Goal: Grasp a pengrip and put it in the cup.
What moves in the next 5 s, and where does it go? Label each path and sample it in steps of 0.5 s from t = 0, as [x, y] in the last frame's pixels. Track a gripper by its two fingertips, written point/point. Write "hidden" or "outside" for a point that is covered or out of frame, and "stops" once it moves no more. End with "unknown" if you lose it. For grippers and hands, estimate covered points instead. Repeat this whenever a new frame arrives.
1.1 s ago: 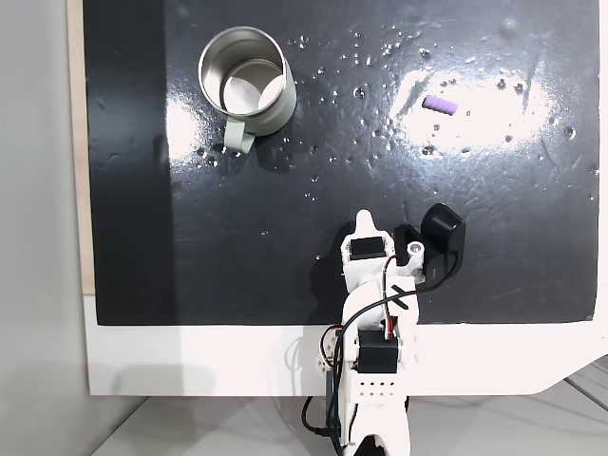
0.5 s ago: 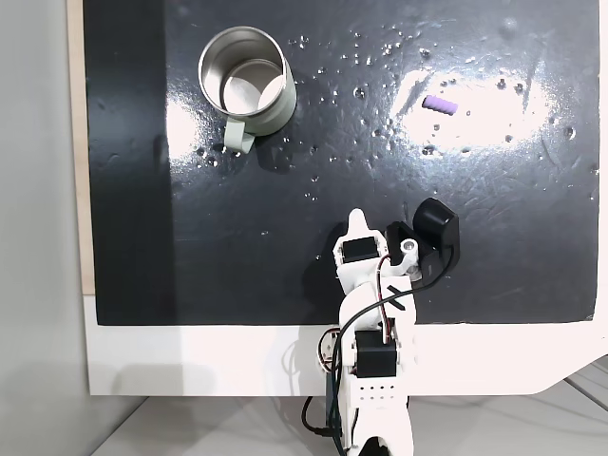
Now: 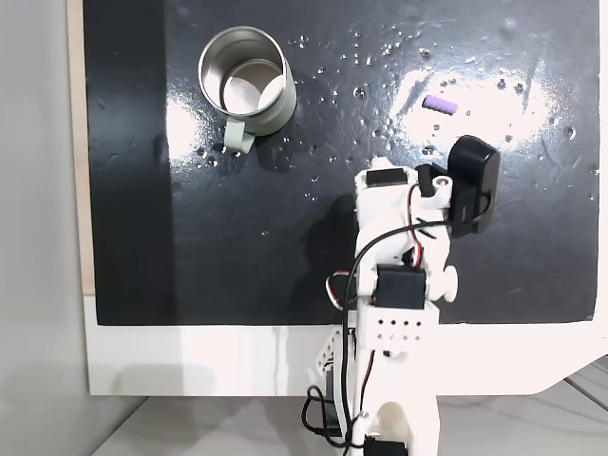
gripper: [383, 165]/[383, 165] [431, 110]/[431, 110] [442, 87]/[442, 86] [457, 102]/[462, 79] [449, 113]/[454, 90] [448, 110]/[449, 105] [442, 103]/[442, 102] [408, 59]/[408, 58] [321, 24]/[321, 23] [248, 43]/[248, 42] [242, 61]/[240, 57]

